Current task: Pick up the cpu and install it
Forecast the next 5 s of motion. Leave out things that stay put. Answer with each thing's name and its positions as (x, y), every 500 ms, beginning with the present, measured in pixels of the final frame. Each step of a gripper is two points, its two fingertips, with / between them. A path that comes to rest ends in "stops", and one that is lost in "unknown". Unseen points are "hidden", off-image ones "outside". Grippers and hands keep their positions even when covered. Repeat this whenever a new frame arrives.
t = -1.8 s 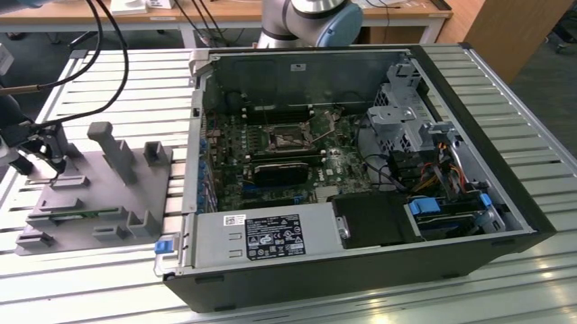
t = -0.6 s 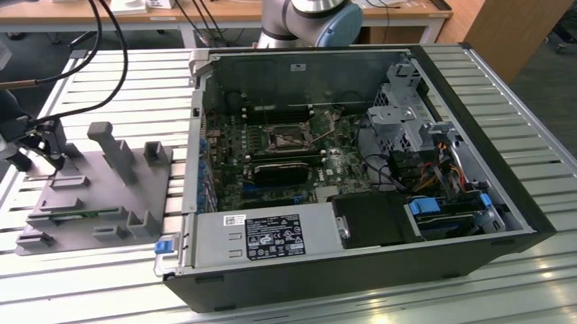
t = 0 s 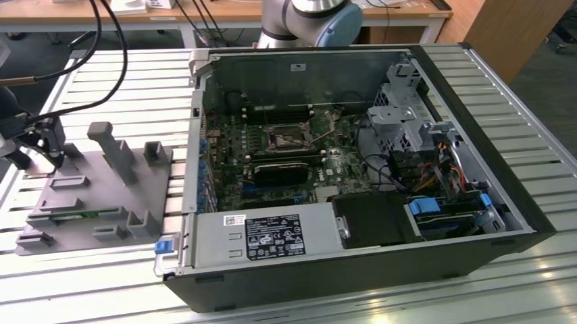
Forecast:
square silver CPU: (39, 166) (38, 164) (37, 163) (37, 161) (34, 157) (31, 152) (27, 147) (24, 142) (20, 137) (16, 132) (12, 127)
gripper: (66, 174)/(37, 176) (65, 173)/(37, 175) (64, 171)/(36, 173) (64, 170)/(36, 172) (62, 166)/(33, 168) (59, 162)/(29, 164) (55, 157)/(25, 159) (52, 153)/(21, 155) (48, 148)/(17, 150) (45, 143)/(14, 145) (42, 139)/(10, 140)

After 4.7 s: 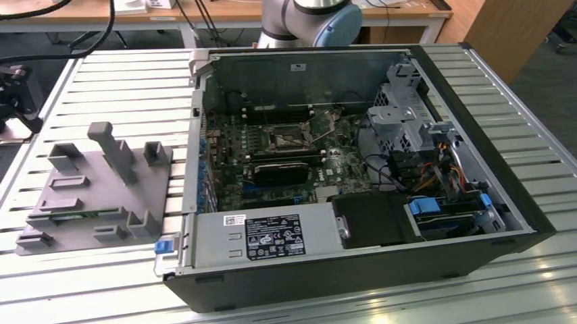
square silver CPU: (14, 131) (11, 125) (7, 118) (4, 112) (2, 109) hidden hidden hidden hidden hidden hidden
gripper: (44, 141)/(12, 143) (41, 137)/(9, 139) (36, 130)/(4, 132) (32, 124)/outside (28, 118)/outside (24, 113)/outside (21, 107)/outside (17, 102)/outside (11, 95)/outside (8, 91)/outside (14, 91)/outside

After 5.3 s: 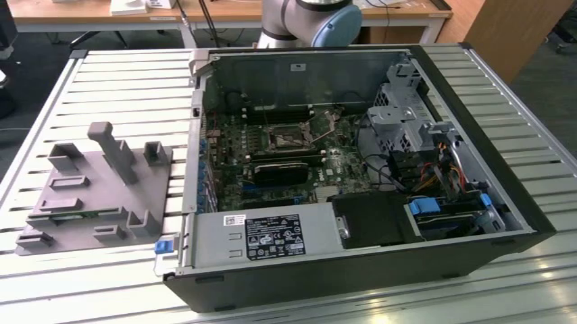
square silver CPU: (0, 77) (3, 76) (5, 74) (8, 74) (11, 74) (14, 74) (17, 74) (20, 74) (23, 74) (26, 74) (30, 74)
gripper: (20, 90)/outside (28, 90)/outside (33, 89)/outside (37, 89)/(1, 91) (41, 89)/(5, 90) (45, 89)/(9, 90) (49, 88)/(13, 90) (52, 88)/(17, 90) (55, 88)/(19, 90) (58, 88)/(22, 89) (61, 88)/(26, 89)

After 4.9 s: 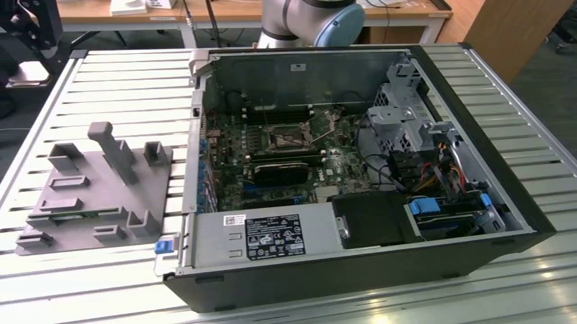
square silver CPU: (29, 74) (33, 74) (37, 74) (41, 74) (45, 74) (50, 73) (54, 73) (59, 73) (65, 72) (69, 72) (74, 72)
gripper: (60, 88)/(25, 89) (64, 88)/(28, 89) (67, 87)/(32, 89) (72, 87)/(37, 88) (76, 87)/(41, 88) (80, 87)/(44, 88) (84, 86)/(49, 88) (89, 86)/(54, 87) (93, 86)/(58, 87) (97, 85)/(63, 87) (101, 85)/(67, 86)

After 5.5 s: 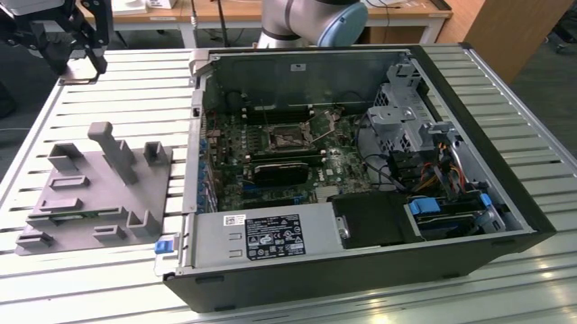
square silver CPU: (78, 71) (83, 71) (87, 70) (91, 70) (95, 70) (99, 70) (103, 69) (107, 69) (111, 68) (117, 67) (122, 66)
gripper: (105, 85)/(71, 86) (109, 85)/(75, 86) (113, 84)/(79, 86) (117, 84)/(83, 85) (121, 84)/(87, 85) (124, 83)/(90, 85) (128, 83)/(94, 84) (131, 82)/(98, 83) (136, 81)/(102, 82) (140, 80)/(107, 81) (145, 79)/(112, 80)

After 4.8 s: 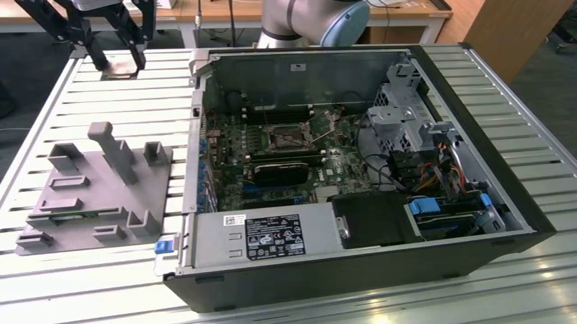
square silver CPU: (120, 67) (125, 66) (130, 65) (135, 64) (140, 63) (144, 62) (149, 62) (153, 61) (158, 60) (162, 59) (166, 59)
gripper: (143, 79)/(110, 81) (148, 78)/(115, 79) (153, 77)/(120, 78) (157, 76)/(125, 78) (162, 75)/(129, 77) (167, 74)/(135, 75) (171, 73)/(139, 75) (175, 73)/(143, 74) (179, 72)/(147, 73) (182, 71)/(151, 72) (186, 70)/(155, 71)

